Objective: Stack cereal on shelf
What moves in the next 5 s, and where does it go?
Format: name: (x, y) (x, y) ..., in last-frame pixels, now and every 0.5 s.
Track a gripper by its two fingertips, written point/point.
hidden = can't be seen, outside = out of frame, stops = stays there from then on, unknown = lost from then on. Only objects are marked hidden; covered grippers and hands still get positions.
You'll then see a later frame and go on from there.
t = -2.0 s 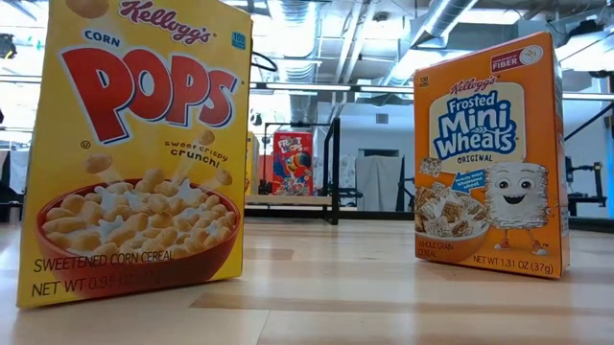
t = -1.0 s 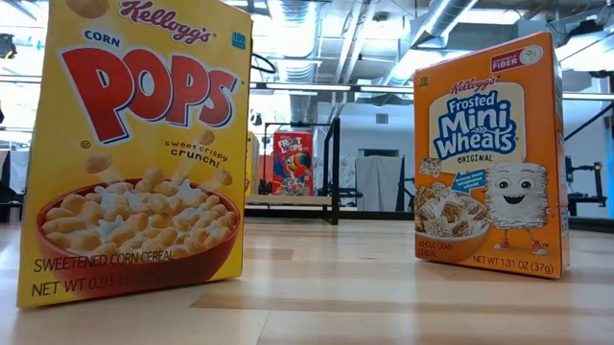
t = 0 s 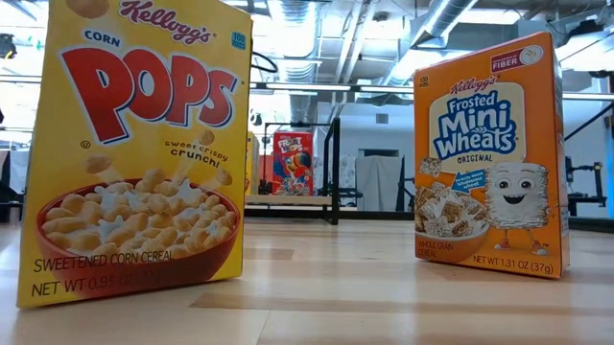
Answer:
black robot gripper: (158, 149)/(173, 149) (158, 146)/(173, 146) (152, 137)/(168, 137) (106, 105)/(129, 105) outside outside outside outside outside outside outside

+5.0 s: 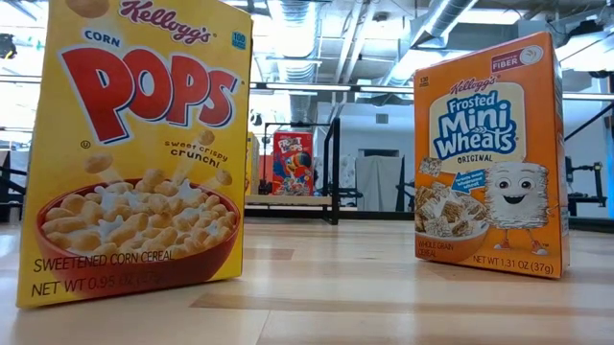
red Froot Loops cereal box: hidden hidden hidden hidden hidden hidden (0, 101) (0, 127) stops

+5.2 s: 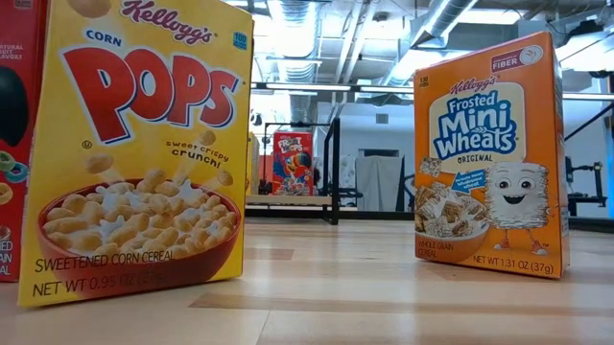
red Froot Loops cereal box: (0, 127) (7, 123) (14, 120) hidden (250, 107) (264, 118) (280, 142) (286, 155) stops
black robot gripper: (12, 146)/(29, 148) (7, 101)/(38, 103) (1, 57)/(48, 59) (96, 51)/(122, 54) (203, 67)/(212, 69) (259, 91)/(263, 92) (280, 118)/(281, 117) (286, 132)/(287, 130) (286, 134)/(287, 132) stops

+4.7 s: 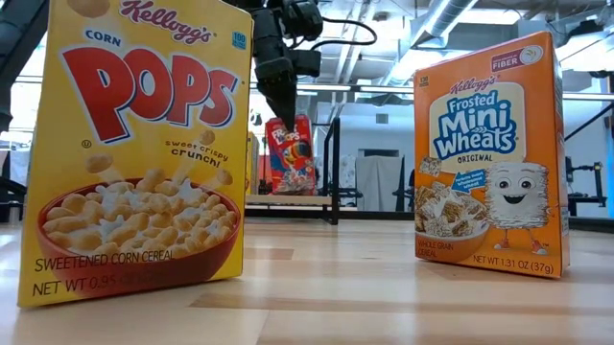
black robot gripper: (291, 132)/(292, 130) (291, 138)/(292, 136) (297, 136)/(296, 134) (304, 122)/(301, 119) (311, 104)/(307, 101) (316, 98)/(313, 95) (321, 110)/(318, 108) (325, 122)/(322, 120) (321, 127)/(318, 125) (317, 128)/(314, 127) outside

